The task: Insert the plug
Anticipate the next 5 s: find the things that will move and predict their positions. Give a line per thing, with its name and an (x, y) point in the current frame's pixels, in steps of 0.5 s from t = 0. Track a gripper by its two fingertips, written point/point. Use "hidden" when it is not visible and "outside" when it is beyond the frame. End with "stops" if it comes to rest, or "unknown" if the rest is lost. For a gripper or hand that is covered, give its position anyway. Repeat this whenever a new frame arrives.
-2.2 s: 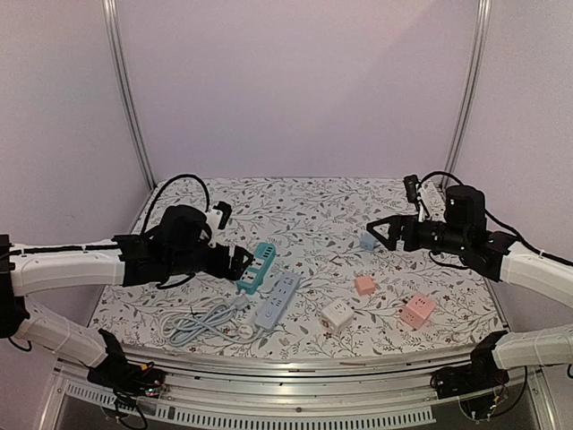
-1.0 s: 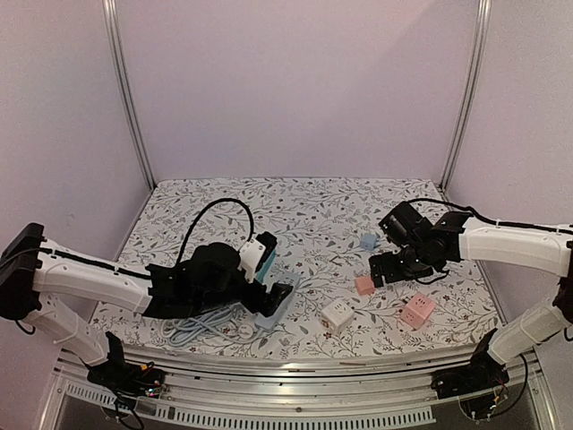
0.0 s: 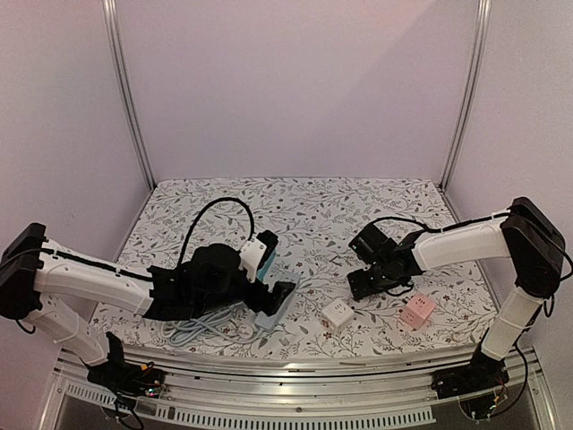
small pink plug adapter: hidden hidden hidden (337, 255) (315, 281) hidden hidden hidden (300, 309) (286, 305) (292, 302)
robot's left gripper: (265, 264)/(294, 287) (263, 264)/(293, 287) (259, 261)/(290, 281) (256, 251)/(277, 263) (277, 276)/(290, 282) (293, 282)/(301, 284) (300, 286)/(304, 286) (305, 289)/(310, 289) (295, 304)/(297, 307) (278, 297)/(277, 302) (291, 298)/(290, 302)
robot's right gripper: (353, 289)/(377, 282) (359, 288)/(373, 283) (358, 274)/(372, 268) (329, 263)/(341, 250) (304, 292)/(314, 273) (296, 295)/(305, 275) (297, 301)/(305, 280) (301, 304)/(309, 283) (300, 321)/(324, 277) (322, 312)/(342, 285) (300, 310)/(309, 290)

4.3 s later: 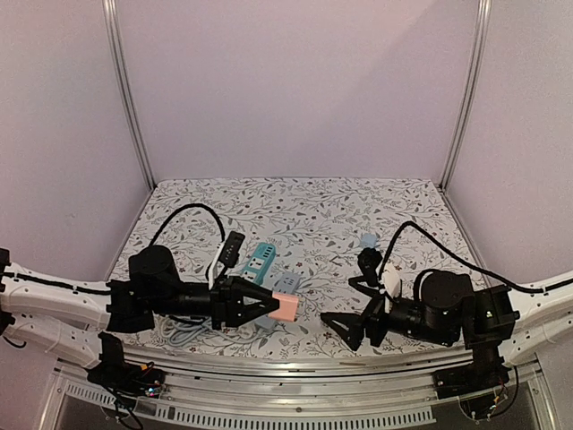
small pink plug adapter: (284, 306) (290, 303) (296, 300) (297, 297) (295, 296) (315, 280) (321, 271) (319, 258) (320, 264) (326, 259) (339, 244)
robot's left gripper: (278, 300)/(279, 304) (287, 296)/(285, 301) (293, 295)/(291, 299) (294, 291)/(291, 295) (293, 289)/(291, 293) (278, 283)/(283, 297) (246, 289)/(271, 302) (262, 301)/(287, 319) (266, 304)/(288, 321) (266, 300)/(287, 315) (267, 307)/(279, 317)
robot's right gripper: (321, 315)/(348, 282) (304, 313)/(318, 290) (299, 307)/(307, 289) (295, 304)/(301, 294) (297, 297)/(300, 292) (309, 288)/(317, 284) (322, 272)/(332, 268) (317, 258)/(326, 253) (321, 266)/(326, 256) (328, 264)/(328, 253) (342, 243)/(343, 232)

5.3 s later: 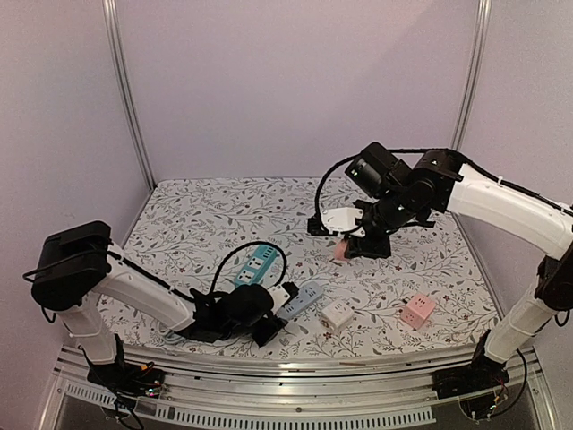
small pink plug adapter: (342, 249) (352, 271) (332, 280) (325, 287) (318, 290) (313, 292) (310, 293) stops
grey-blue power strip: (294, 305) (303, 316) (292, 313) (289, 313) stops
robot's left gripper: (275, 311)/(285, 323) (282, 317)/(289, 332) (271, 307)/(285, 333) (268, 306)/(284, 335) (261, 309)/(274, 333) (261, 311)/(273, 332) (254, 307)/(270, 334) (249, 310)/(264, 335) stops
robot's right gripper: (348, 255)/(347, 243) (358, 276)/(354, 264) (337, 283)/(332, 273) (329, 292)/(323, 283) (322, 291)/(316, 283) (319, 295)/(313, 287) (314, 295)/(308, 286) stops

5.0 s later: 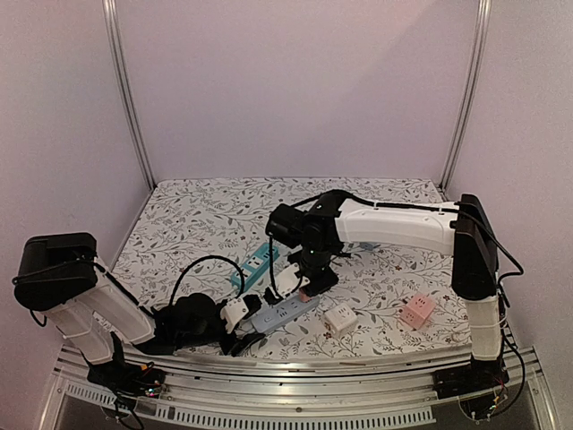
robot's left gripper: (250, 311)/(263, 335) (250, 311)/(263, 334) (250, 311)/(263, 334) (251, 311)/(263, 334) (252, 312)/(264, 334) (255, 311)/(267, 333) (256, 311)/(268, 333) (261, 309)/(273, 331) (271, 308)/(282, 325) (262, 292)/(286, 320) (258, 276)/(283, 301)
robot's right gripper: (311, 296)/(305, 287) (312, 301)/(306, 293) (312, 300)/(306, 291) (312, 298)/(307, 290) (313, 297)/(308, 289) (313, 300)/(308, 292) (316, 305)/(307, 288) (316, 266)/(302, 223) (335, 230)/(352, 188) (355, 252)/(390, 227) (354, 268)/(391, 252)

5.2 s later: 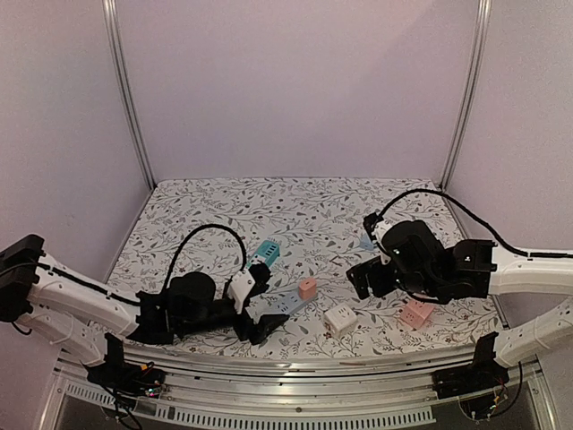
white cube socket adapter: (340, 320) (340, 320) (340, 320) (343, 320) (337, 320) (324, 318) (317, 306) (309, 299) (299, 297) (293, 297) (293, 297)
robot's left gripper: (269, 288)/(288, 318) (309, 306)/(326, 337) (336, 299)/(354, 326) (331, 311)/(346, 333) (331, 316)/(343, 336) (316, 313)/(322, 338) (313, 291)/(318, 319) (304, 285)/(309, 314) (293, 283)/(299, 314) (288, 282)/(293, 314) (288, 284)/(293, 315)
robot's right gripper: (348, 274)/(383, 258) (344, 280)/(379, 266) (368, 267)/(405, 257) (371, 265)/(408, 256) (369, 266)/(406, 256) (353, 274)/(386, 267) (327, 289)/(354, 284) (311, 299)/(330, 297) (303, 296)/(320, 298) (295, 294)/(306, 298) (292, 297)/(302, 302)

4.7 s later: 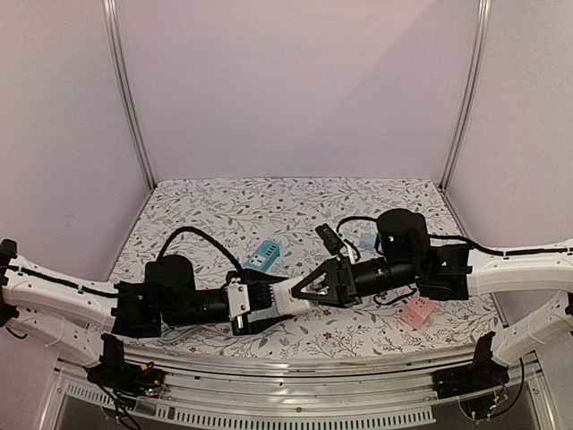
white cube socket adapter: (292, 297) (294, 298) (299, 286) (296, 260) (280, 242) (272, 245) (263, 248) stops
robot's left gripper: (287, 281)/(293, 313) (289, 285)/(294, 316) (282, 265)/(294, 317) (267, 244)/(279, 297) (260, 224)/(268, 279) (258, 222)/(259, 269) (260, 230)/(258, 275) (260, 233)/(258, 271) (260, 233)/(259, 270) (260, 229)/(259, 275) (259, 232)/(259, 269)
robot's right gripper: (293, 294)/(303, 299) (293, 298)/(303, 303) (294, 295)/(304, 299) (312, 250)/(310, 257) (286, 232)/(276, 249) (276, 236)/(262, 255) (268, 244)/(258, 260) (267, 244)/(257, 259) stops

